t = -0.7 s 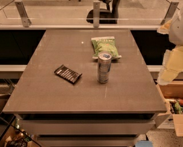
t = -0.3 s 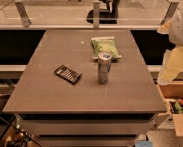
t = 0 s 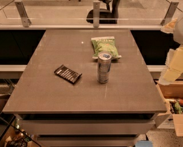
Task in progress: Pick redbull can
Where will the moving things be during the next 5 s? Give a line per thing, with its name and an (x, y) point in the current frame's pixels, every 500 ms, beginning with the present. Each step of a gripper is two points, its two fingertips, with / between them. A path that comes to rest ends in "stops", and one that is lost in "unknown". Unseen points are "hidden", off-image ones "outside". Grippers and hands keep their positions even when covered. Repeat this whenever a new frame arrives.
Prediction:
robot gripper: (162, 83)/(162, 30) (162, 83)/(170, 30) (157, 84)/(173, 34) (149, 85)/(171, 38) (140, 83)/(162, 40) (131, 81)/(152, 41) (122, 82)/(142, 44) (114, 82)/(132, 46) (108, 82)/(124, 48) (103, 80)/(121, 48) (99, 79)/(116, 48)

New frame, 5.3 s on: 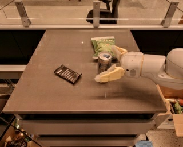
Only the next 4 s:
silver Red Bull can: (104, 67) (104, 67) (104, 67) (103, 66) (103, 66) (103, 63) (105, 57) (106, 51) (105, 45)
robot gripper: (97, 78)/(113, 48) (94, 77)/(106, 48) (92, 69)/(100, 53) (92, 67)/(98, 54) (92, 65)/(96, 54) (93, 62)/(96, 53) (94, 56)/(98, 46) (94, 51)/(98, 40) (93, 46)/(96, 34)

